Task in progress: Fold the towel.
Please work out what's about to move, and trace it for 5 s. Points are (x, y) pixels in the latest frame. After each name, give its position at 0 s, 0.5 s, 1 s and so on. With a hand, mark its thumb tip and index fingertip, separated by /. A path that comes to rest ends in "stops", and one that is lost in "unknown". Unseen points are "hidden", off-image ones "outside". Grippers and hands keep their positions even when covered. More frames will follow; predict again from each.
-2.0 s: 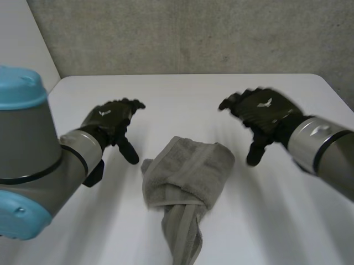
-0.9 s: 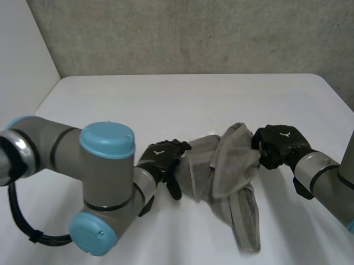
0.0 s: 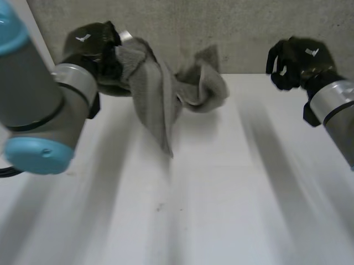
gray towel: (163, 86) (155, 163) (151, 131) (147, 99) (152, 127) (164, 180) (182, 170) (188, 166) (177, 153) (160, 137) (174, 122)
left robot hand: (117, 72)/(119, 47) (127, 192)/(136, 170) (101, 143)/(107, 117) (75, 94)/(79, 64) (78, 110)/(78, 71) (105, 167)/(104, 118) (146, 218)/(168, 164) (161, 207)/(181, 172) (126, 148)/(131, 124) (81, 81)/(79, 63) (103, 84)/(107, 75)
right robot hand: (275, 79)/(269, 72) (252, 176)/(236, 143) (235, 122)/(222, 94) (218, 68)/(208, 46) (199, 95)/(188, 77) (187, 157)/(174, 142) (212, 146)/(204, 131) (222, 140)/(216, 126) (240, 123)/(230, 107) (247, 98)/(235, 82) (235, 101)/(226, 88)

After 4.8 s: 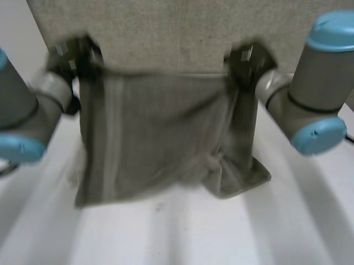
gray towel: (166, 135) (185, 102) (180, 121) (176, 136) (174, 137) (174, 138) (175, 138) (175, 138) (172, 136) (187, 106) (195, 83)
left robot hand: (98, 73)/(102, 64) (112, 100)/(114, 91) (90, 102)/(95, 93) (71, 104)/(79, 96) (66, 110)/(73, 102) (70, 113)/(77, 107) (71, 115)/(78, 109) (71, 113)/(77, 107) (70, 112)/(77, 105) (62, 93)/(69, 85) (68, 51)/(74, 42)
right robot hand: (234, 81)/(227, 68) (236, 130)/(223, 119) (252, 144)/(236, 119) (266, 156)/(248, 122) (270, 156)/(249, 130) (261, 148)/(243, 131) (254, 136)/(242, 125) (245, 161)/(231, 141) (240, 164)/(228, 146) (289, 69)/(279, 57) (309, 18)/(300, 6)

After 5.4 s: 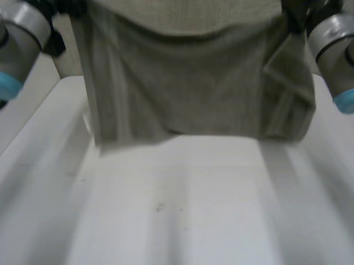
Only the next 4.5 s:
gray towel: (191, 81) (191, 103) (190, 125) (189, 142) (189, 149) (190, 153) (191, 154) (194, 155) (199, 156) (205, 157)
left robot hand: (83, 10)/(87, 2) (77, 57)/(82, 48) (72, 103)/(77, 95) (66, 131)/(72, 123) (60, 132)/(67, 124) (66, 134)/(71, 117) (81, 135)/(80, 104) (88, 140)/(84, 98) (85, 148)/(81, 104) (82, 157)/(78, 110)
right robot hand: (293, 25)/(285, 11) (290, 86)/(284, 70) (286, 146)/(282, 129) (295, 172)/(290, 157) (322, 147)/(311, 139) (320, 133)/(306, 119) (300, 128)/(284, 99) (294, 129)/(278, 96) (308, 142)/(295, 117) (322, 155)/(313, 139)

